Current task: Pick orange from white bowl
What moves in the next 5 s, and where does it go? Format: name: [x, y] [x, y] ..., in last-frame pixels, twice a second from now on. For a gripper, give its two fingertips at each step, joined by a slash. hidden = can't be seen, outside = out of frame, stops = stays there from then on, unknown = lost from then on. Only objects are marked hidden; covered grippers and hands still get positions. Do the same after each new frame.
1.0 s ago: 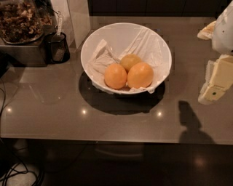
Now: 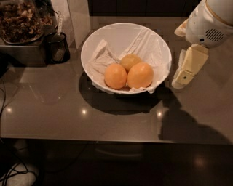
robot gripper: [176, 86]/[176, 33] [171, 85]/[173, 34] [155, 83]/[163, 37] [152, 86]/[159, 42] [148, 90]/[155, 47] [145, 87]/[151, 52] [145, 90]/[153, 50] [144, 88]/[151, 51] [142, 86]/[150, 52] [143, 87]/[150, 55] [141, 87]/[149, 57]

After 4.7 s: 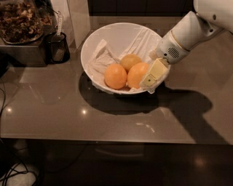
large orange: [140, 76] [140, 76] [140, 76] [139, 76] [137, 76] [136, 76] [137, 76] [140, 75] [140, 68] [141, 61] [157, 63]
robot gripper: [143, 87]/[150, 56] [139, 88]/[148, 57] [136, 88]/[145, 59] [134, 88]/[143, 61] [134, 87]/[142, 62] [134, 86]/[142, 63] [135, 86]/[142, 63] [137, 84]/[143, 61] [139, 77]/[143, 54] [142, 70]/[144, 47] [158, 74]/[160, 47]

